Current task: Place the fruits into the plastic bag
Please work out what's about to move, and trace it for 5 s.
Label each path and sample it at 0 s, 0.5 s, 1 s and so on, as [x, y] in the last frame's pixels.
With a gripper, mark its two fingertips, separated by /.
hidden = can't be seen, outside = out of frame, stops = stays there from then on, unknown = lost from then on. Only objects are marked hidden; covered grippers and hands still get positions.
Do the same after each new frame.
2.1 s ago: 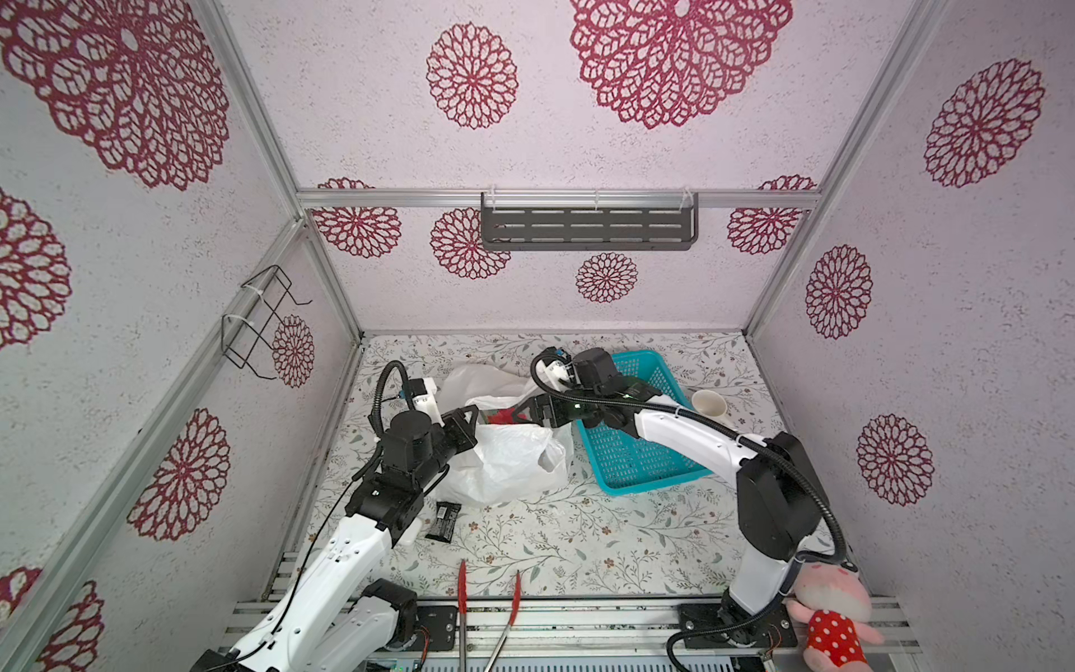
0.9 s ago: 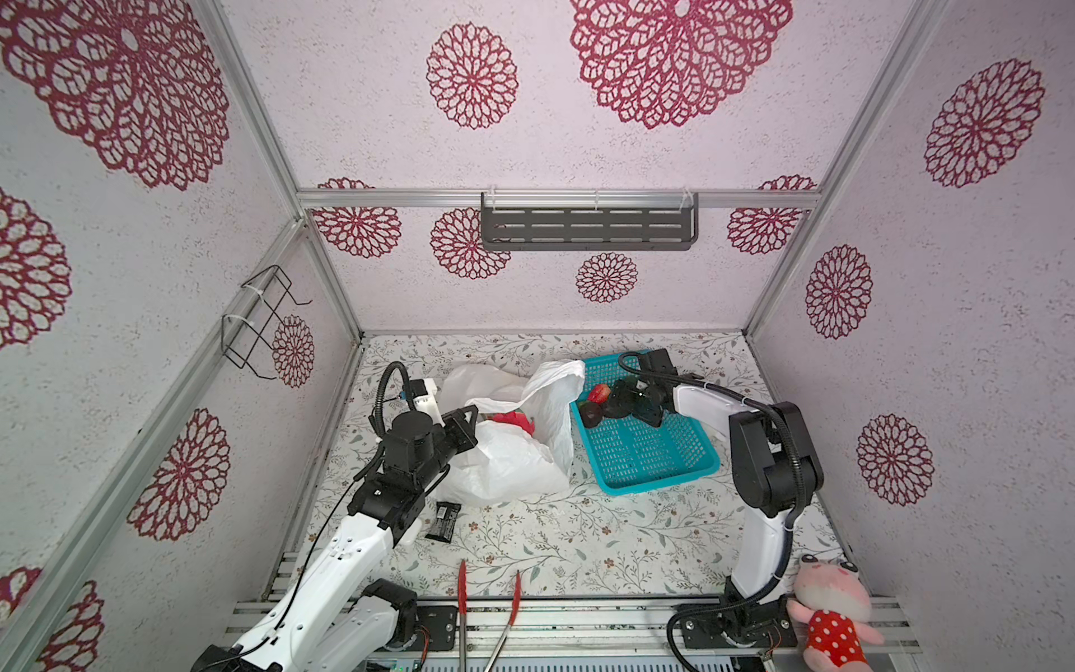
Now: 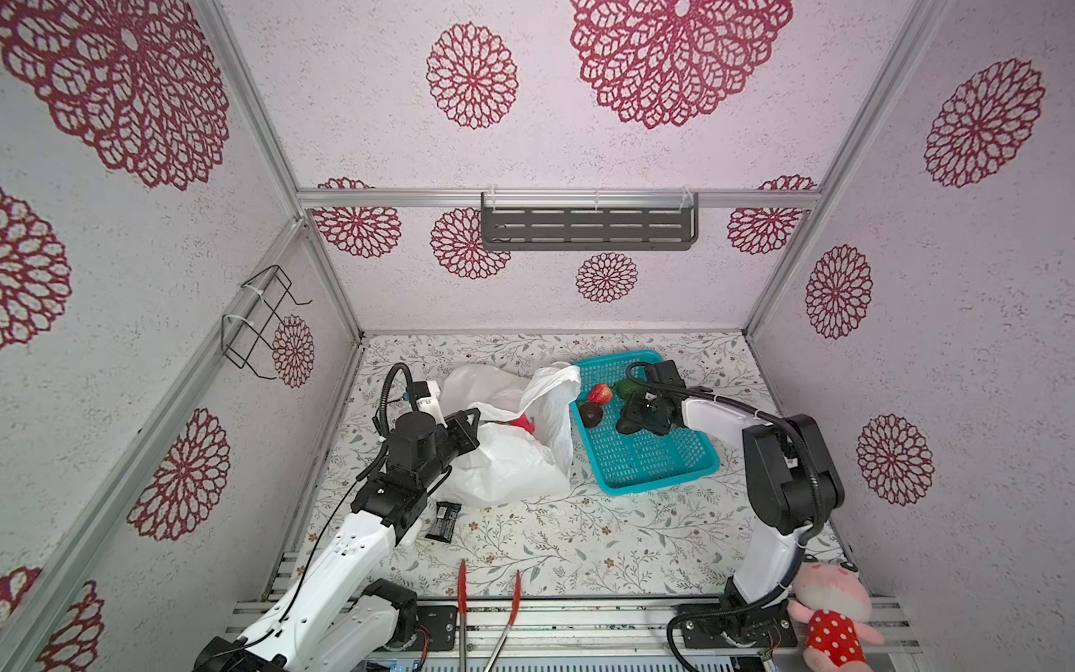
round dark brown fruit: [591, 415] [591, 415] [591, 415] [591, 415] [591, 415] [591, 415] [591, 415] [590, 414] [595, 410] [584, 398] [564, 397]
dark avocado: [628, 423] [546, 432] hidden hidden hidden hidden hidden hidden hidden hidden hidden
robot's right gripper: [622, 412]/[643, 422] [535, 419]/[552, 415] [462, 453]/[482, 437] [498, 416]/[523, 402] [586, 375]/[612, 381] [595, 390]/[621, 407] [584, 407]/[608, 426] [585, 409]/[595, 417] [591, 407]/[601, 413] [603, 386]/[616, 391] [547, 406]/[555, 401]

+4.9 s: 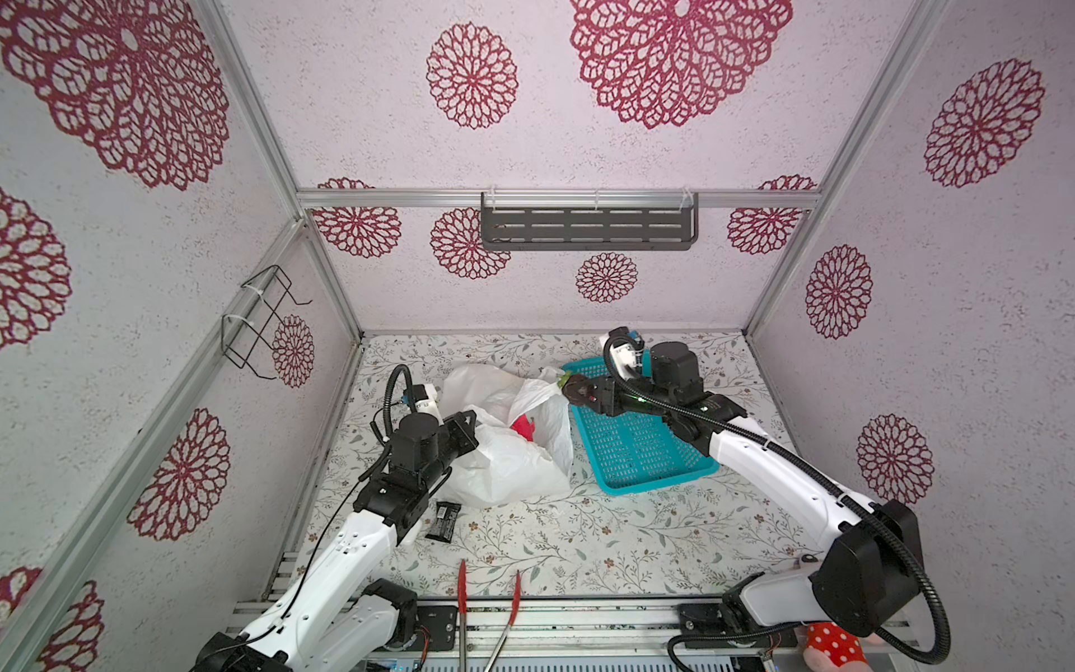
round dark brown fruit: [573, 388] [541, 421] [522, 398] [532, 408] [532, 408] [532, 408] [532, 408] [532, 408] [532, 408] hidden hidden
green fruit: hidden hidden hidden hidden [628, 388] [628, 388] [628, 388] [627, 389] [624, 389] [568, 404] [497, 426]
robot's right gripper: [570, 390]/[579, 388] [529, 430]/[538, 427] [520, 398]/[533, 397] [530, 389]/[560, 386] [598, 372]/[624, 377] [618, 377]/[646, 395] [620, 376]/[643, 401] [628, 381]/[640, 393] [627, 385]/[641, 395] [562, 413]/[574, 416] [483, 447]/[498, 439]

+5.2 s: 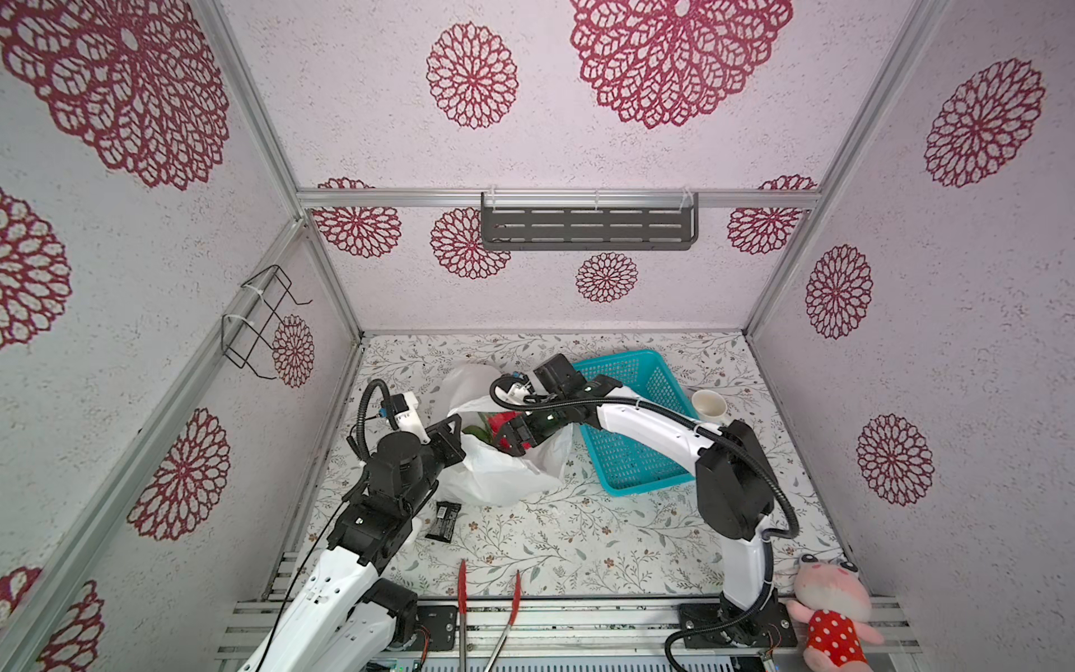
red strawberry: hidden [600, 395] [599, 396] [601, 399] [599, 402] [564, 410] hidden hidden hidden hidden hidden
robot's right gripper: [490, 451]/[510, 440] [574, 378]/[599, 382] [595, 387]/[620, 401] [597, 394]/[615, 402] [607, 403]/[618, 407] [550, 423]/[560, 420] [469, 443]/[490, 426] [536, 394]/[562, 380] [524, 461]/[542, 444] [522, 458]/[527, 454] [505, 390]/[505, 390]

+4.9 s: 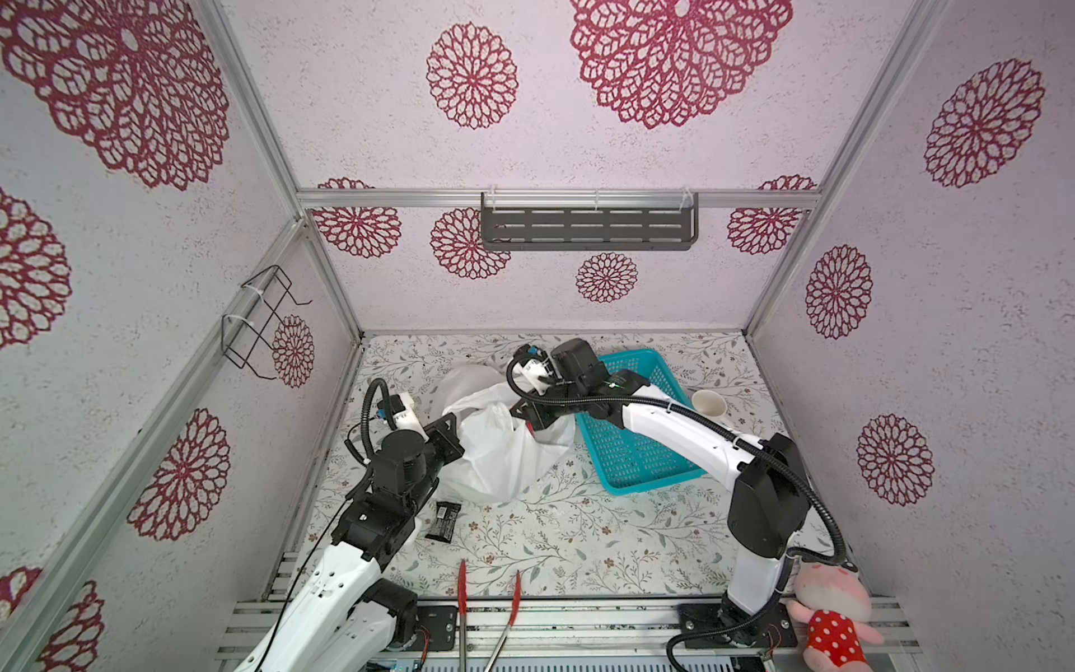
white plastic bag: [501, 433] [490, 403] [490, 395] [499, 406] [521, 424] [527, 427] stops
robot's left gripper: [453, 417]/[454, 416] [445, 419]/[446, 418] [459, 413]/[460, 413] [509, 394]/[509, 393] [513, 411]/[519, 409] [434, 410]/[469, 391] [332, 479]/[363, 436] [317, 489]/[354, 451] [333, 468]/[372, 440] [355, 431]/[395, 412] [355, 426]/[396, 409]
robot's right gripper: [512, 412]/[513, 411] [495, 339]/[496, 338] [491, 330]/[492, 330] [520, 322]/[521, 321] [567, 358]/[568, 358] [576, 362]/[589, 360] [659, 361]/[703, 371] [728, 435]/[772, 457] [709, 417]/[754, 430] [698, 415]/[742, 422] [698, 415]/[742, 422]

